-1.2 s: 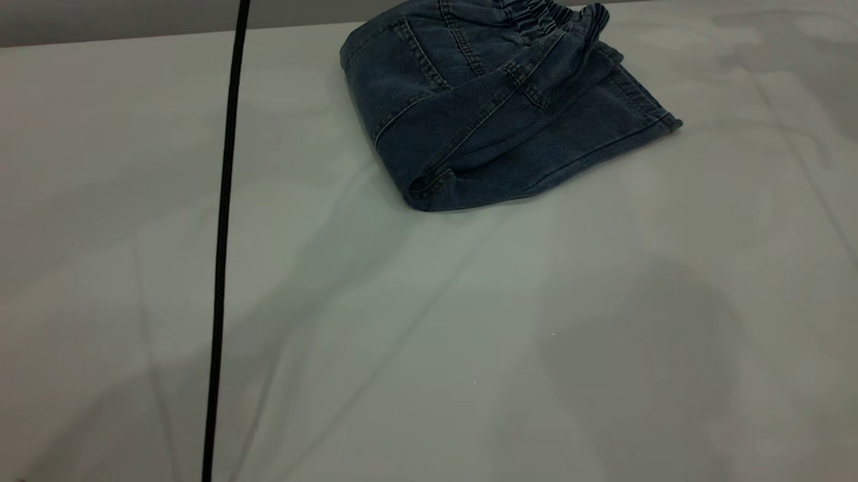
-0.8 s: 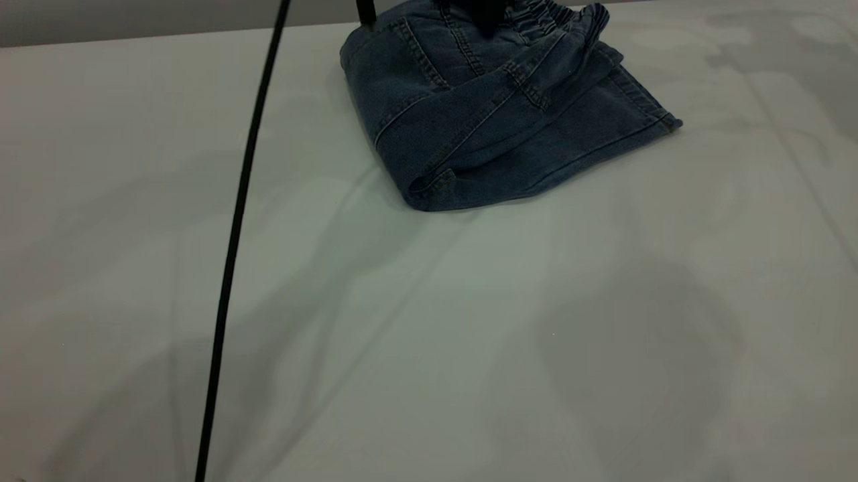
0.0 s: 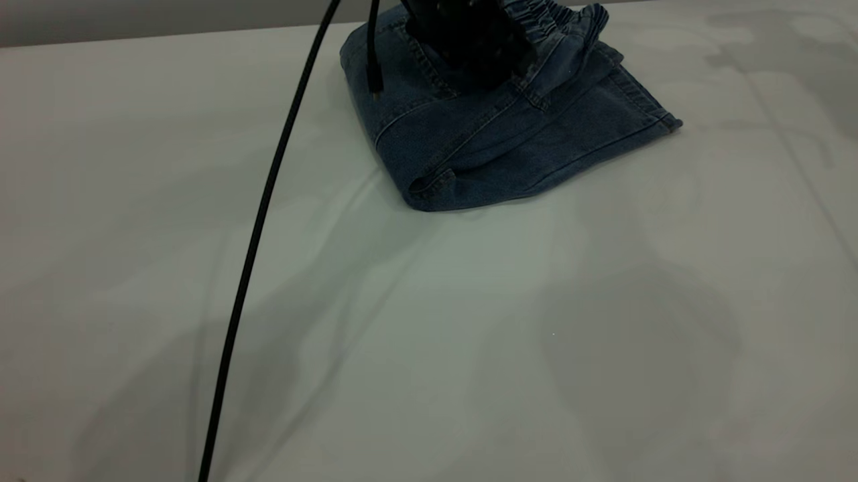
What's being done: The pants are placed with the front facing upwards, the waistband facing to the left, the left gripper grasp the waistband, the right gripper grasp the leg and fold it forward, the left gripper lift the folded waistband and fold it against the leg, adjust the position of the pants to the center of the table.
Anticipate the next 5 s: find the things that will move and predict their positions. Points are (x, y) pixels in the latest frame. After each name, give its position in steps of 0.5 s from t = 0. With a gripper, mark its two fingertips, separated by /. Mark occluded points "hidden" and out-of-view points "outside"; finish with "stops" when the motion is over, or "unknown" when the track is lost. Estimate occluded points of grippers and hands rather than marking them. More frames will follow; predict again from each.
folded blue denim pants: (491, 100) (489, 102) (485, 119) (494, 134) (503, 148) stops
left gripper: (491, 88)/(515, 76) (486, 131)/(510, 123) (461, 161)/(485, 153) (480, 103)/(499, 96) (499, 45)/(513, 40) outside outside outside outside outside outside

